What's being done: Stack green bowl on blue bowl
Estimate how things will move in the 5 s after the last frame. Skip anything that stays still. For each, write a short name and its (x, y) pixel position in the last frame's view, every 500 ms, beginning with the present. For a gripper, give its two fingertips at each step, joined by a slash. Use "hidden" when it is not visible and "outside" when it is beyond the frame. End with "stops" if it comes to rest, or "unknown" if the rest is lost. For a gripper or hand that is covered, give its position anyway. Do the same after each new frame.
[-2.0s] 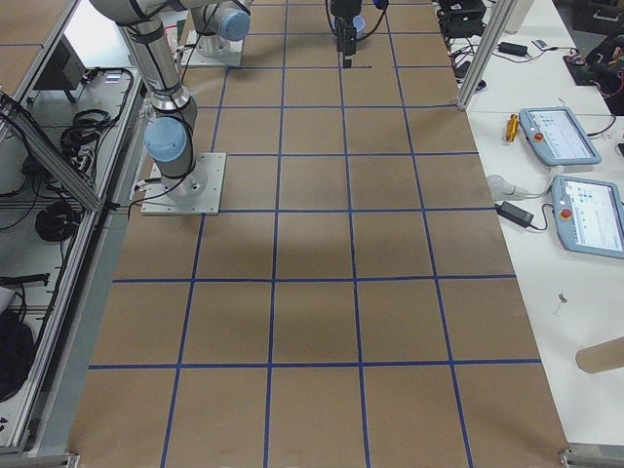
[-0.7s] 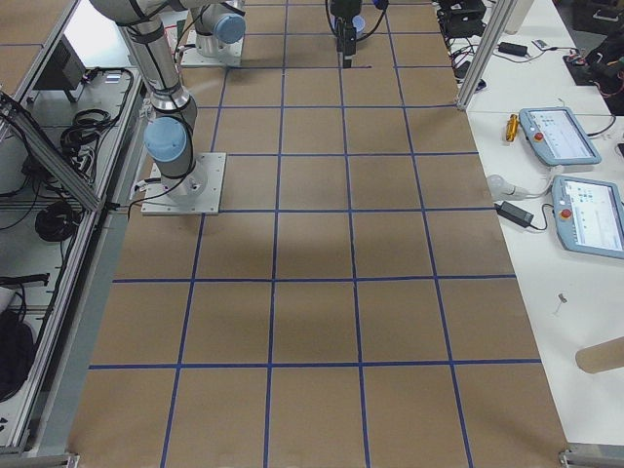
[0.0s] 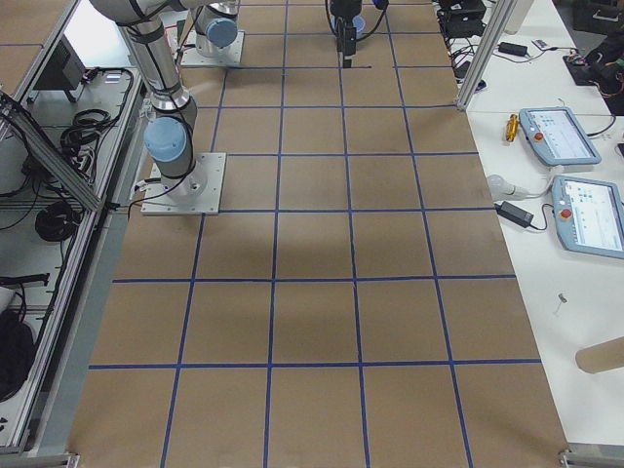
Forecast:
robot's left gripper: outside outside outside (354, 2)/(353, 3) (352, 4)/(350, 7) outside/(348, 2) outside outside outside stops

